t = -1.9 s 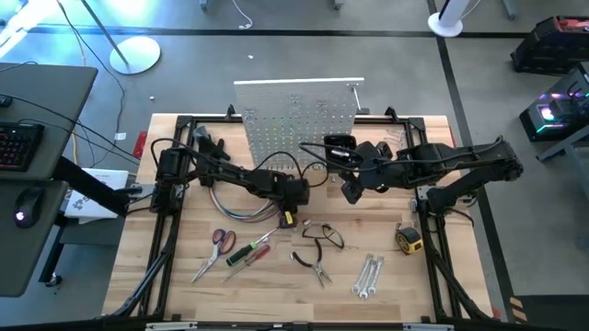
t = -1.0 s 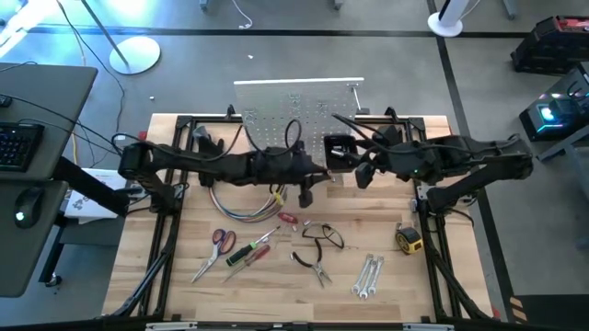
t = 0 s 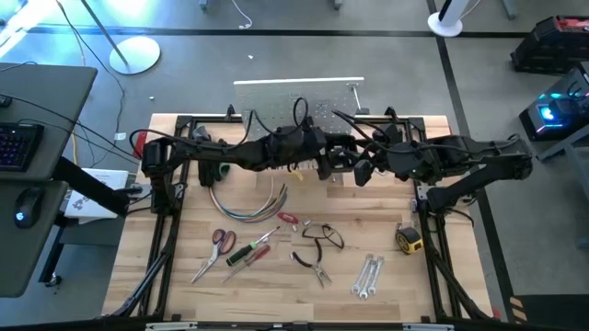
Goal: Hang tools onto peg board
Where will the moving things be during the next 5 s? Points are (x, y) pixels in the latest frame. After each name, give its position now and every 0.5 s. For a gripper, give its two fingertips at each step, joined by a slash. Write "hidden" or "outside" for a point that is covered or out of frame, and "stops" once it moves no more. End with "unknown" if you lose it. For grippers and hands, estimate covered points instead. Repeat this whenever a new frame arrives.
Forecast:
robot's left gripper: (339, 137)/(344, 149) (312, 158)/(313, 172) (283, 209)/(283, 220) (306, 214)/(300, 225) (299, 224)/(292, 232) (299, 230)/(293, 236) (294, 228)/(289, 234) (292, 229)/(290, 231) (310, 191)/(310, 193) (346, 154)/(346, 155) (340, 154)/(340, 154)
robot's right gripper: (343, 151)/(354, 143) (342, 155)/(352, 145) (334, 167)/(343, 156) (328, 173)/(337, 162) (330, 174)/(340, 164) (330, 174)/(340, 163) (330, 173)/(340, 163) (330, 174)/(340, 163) (336, 155)/(346, 144) (336, 149)/(347, 138) (336, 149)/(347, 138)

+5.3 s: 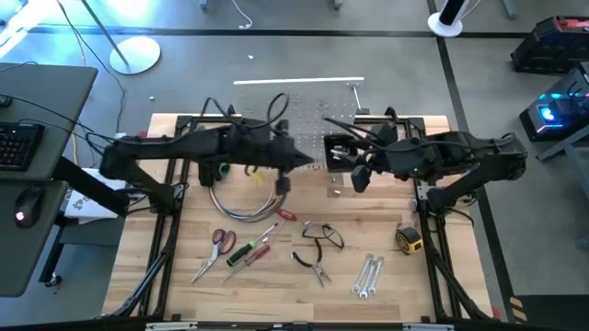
silver socket: (337, 192) (337, 193) hidden hidden hidden hidden hidden hidden hidden (285, 266) (281, 276)
robot's left gripper: (310, 163)/(310, 163) (276, 208)/(276, 211) (270, 216)/(271, 218) stops
robot's right gripper: (337, 156)/(347, 144) (352, 220)/(355, 217) (341, 204)/(347, 198) (338, 196)/(347, 187) (334, 193)/(340, 184) (331, 198)/(335, 192) (328, 190)/(328, 190) (331, 192)/(331, 192) (335, 216)/(336, 215) (335, 233)/(340, 222) (338, 233)/(340, 224)

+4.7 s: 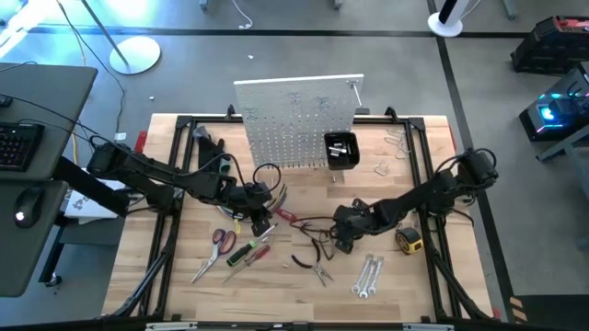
silver socket: (285, 266) (278, 284) (271, 302) (266, 318) (262, 326) hidden hidden hidden hidden hidden hidden
robot's left gripper: (270, 215)/(271, 217) (270, 214)/(271, 216) (258, 231)/(258, 234) (235, 260)/(234, 263) (237, 293)/(237, 296) (239, 329)/outside outside outside stops
robot's right gripper: (335, 233)/(340, 222) (336, 227)/(337, 222) (334, 221)/(334, 221) (334, 220)/(334, 220) (334, 220)/(334, 220) (334, 219)/(334, 219) (336, 216)/(336, 216) (336, 213)/(336, 213) (337, 210)/(337, 210) stops

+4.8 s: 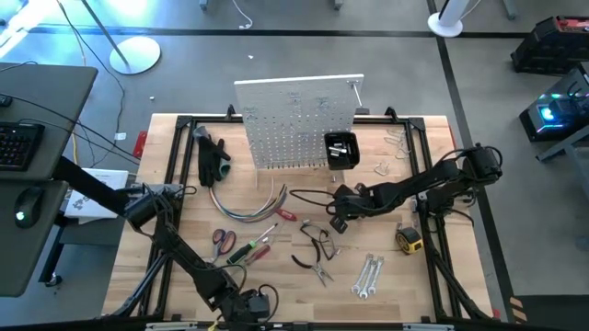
robot's left gripper: outside outside (267, 311)/(267, 311) (265, 307)/(265, 308) outside outside outside outside outside outside (275, 322)/(275, 322)

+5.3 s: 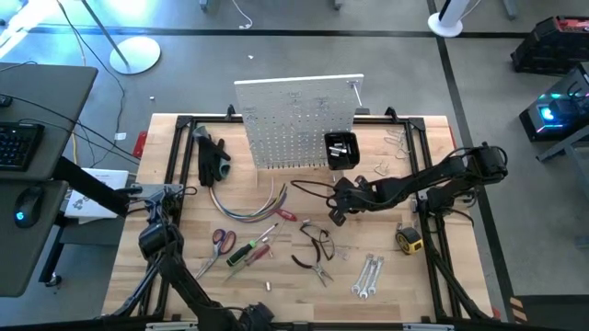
black-framed safety glasses: (319, 240) (319, 240) (319, 240) (324, 237) (346, 221) (359, 211) stops
black-handled pliers: (313, 263) (313, 263) (313, 263) (314, 261) (319, 251) (322, 245) stops
silver socket: (268, 286) hidden hidden hidden hidden (277, 262) hidden hidden hidden hidden hidden
short silver socket: (306, 221) (306, 221) (306, 221) (306, 221) hidden hidden (290, 204) stops
robot's left gripper: outside outside (285, 304)/(285, 304) (305, 269)/(305, 269) (309, 220)/(309, 220) (292, 207)/(292, 207) (261, 237)/(261, 237) (270, 262)/(273, 267) (264, 259)/(270, 268) stops
robot's right gripper: (335, 200)/(335, 200) (334, 203)/(334, 203) (335, 211)/(335, 211) (339, 208)/(339, 208) (345, 209)/(345, 209) (342, 213)/(342, 213) (342, 219)/(342, 219) stops

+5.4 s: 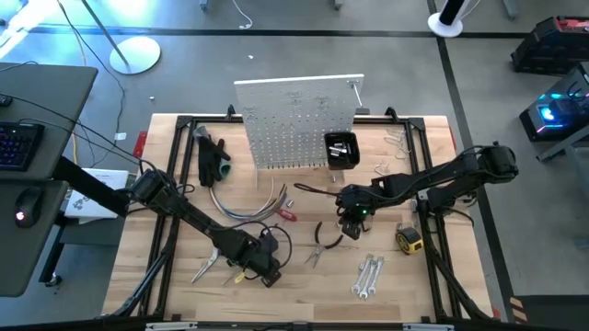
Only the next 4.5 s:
robot's left gripper: (265, 262)/(267, 263) (260, 255)/(261, 263) (259, 270)/(259, 283) (262, 261)/(263, 273) (266, 258)/(266, 268) (263, 254)/(263, 257) (311, 169)/(312, 171) (351, 147)/(352, 150) (341, 139)/(344, 149) (321, 142)/(325, 154)
robot's right gripper: (339, 223)/(339, 223) (339, 222)/(339, 222) (338, 216)/(338, 216) (338, 216)/(338, 216) (338, 215)/(338, 215) (338, 218)/(338, 218) (346, 203)/(346, 203) (353, 168)/(353, 168) (353, 163)/(353, 163) (349, 178)/(350, 172)

